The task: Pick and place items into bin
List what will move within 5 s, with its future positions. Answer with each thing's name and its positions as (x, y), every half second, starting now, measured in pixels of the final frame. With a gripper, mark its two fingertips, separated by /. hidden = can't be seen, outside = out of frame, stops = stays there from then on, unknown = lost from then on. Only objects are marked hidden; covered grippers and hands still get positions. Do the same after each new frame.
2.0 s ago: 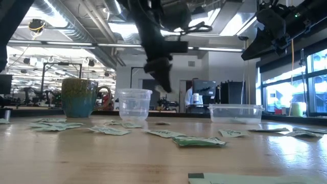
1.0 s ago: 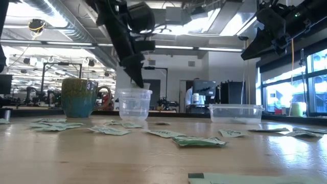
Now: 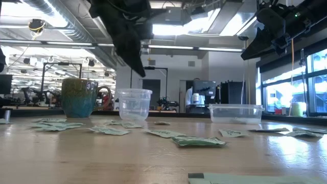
green sweetener packet: (162, 123) (162, 123) (162, 123) (162, 123) (163, 123) (163, 123) (158, 104) (150, 58) (146, 69) (141, 79) (135, 87)
robot's left gripper: (144, 76)/(144, 75) (165, 88)/(163, 88) (164, 112)/(163, 115) (161, 124)/(160, 127) (161, 126)/(160, 127) (162, 124)/(162, 124) (156, 103)/(156, 103) (149, 56)/(149, 56) (149, 53)/(149, 53) (141, 78)/(141, 78) (135, 87)/(136, 87)

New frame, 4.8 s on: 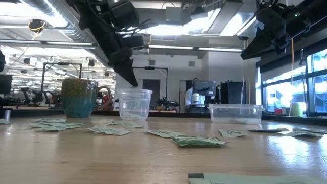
green sweetener packet: (135, 86) (135, 87) (135, 114) stops
green sweetener packet: (116, 123) (116, 123) (116, 123) (116, 123) (116, 123) (116, 123) (116, 122) (116, 120) (115, 115) (121, 105) (126, 95)
robot's left gripper: (136, 86)/(136, 86) (136, 86)/(136, 86) (136, 85)/(136, 86) (147, 55)/(147, 54) (141, 77)/(136, 74) (121, 116)/(116, 119) (115, 128)/(111, 129) (112, 120)/(110, 121) (113, 116)/(113, 116) (116, 95)/(116, 95) (127, 73)/(127, 73)

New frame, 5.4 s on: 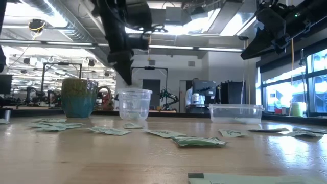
green sweetener packet: (131, 86) (131, 108) (131, 113) (131, 113) (131, 114) hidden hidden hidden hidden (131, 114) (131, 114)
green sweetener packet: (133, 126) (133, 126) (133, 126) (133, 126) (132, 126) (132, 126) (131, 126) (129, 118) (128, 104) (131, 86) (137, 80)
robot's left gripper: (129, 84)/(129, 85) (129, 89)/(129, 91) (142, 73)/(138, 73) (153, 83)/(142, 83) (144, 123)/(132, 125) (133, 127)/(124, 127) (130, 127)/(126, 128) (130, 127)/(128, 127) (131, 113)/(129, 114) (135, 75)/(134, 76) (139, 80)/(139, 80)

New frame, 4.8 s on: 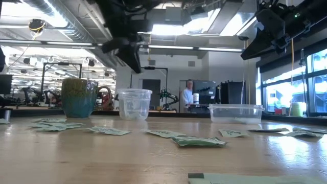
green sweetener packet: (137, 72) (137, 91) (134, 103) (134, 112) stops
green sweetener packet: (51, 121) (51, 121) (51, 121) (51, 121) (51, 121) (51, 121) (50, 121) (50, 121) (54, 115) (58, 110) (85, 92)
robot's left gripper: (139, 72)/(138, 73) (137, 90)/(137, 90) (136, 95)/(135, 96) (138, 86)/(137, 89) (134, 57)/(132, 56) (83, 65)/(79, 62) (58, 103)/(54, 104) (46, 118)/(42, 121) (44, 120)/(41, 122) (43, 119)/(42, 119) (84, 94)/(83, 94)

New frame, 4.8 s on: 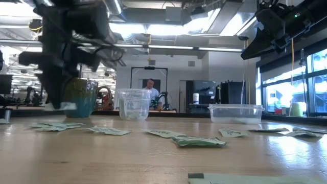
green sweetener packet: (60, 106) (123, 71) (133, 75) (136, 83) (134, 95) (132, 107) stops
robot's left gripper: (59, 107)/(58, 107) (122, 73)/(122, 73) (132, 76)/(132, 76) (134, 83)/(134, 84) (132, 95)/(133, 96) (133, 85)/(134, 86) (112, 72)/(110, 71) (46, 84)/(45, 86) outside outside outside

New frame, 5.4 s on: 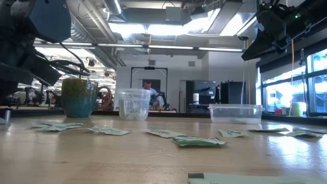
green sweetener packet: (1, 121) (2, 120) (59, 104) (92, 97) (124, 90) (136, 95) (134, 107) stops
robot's left gripper: outside outside (57, 101)/(56, 101) (136, 74)/(136, 75) (135, 87)/(136, 87) (135, 89)/(135, 89) (129, 75)/(129, 76) (99, 77)/(98, 77) (63, 67)/(61, 67) outside outside

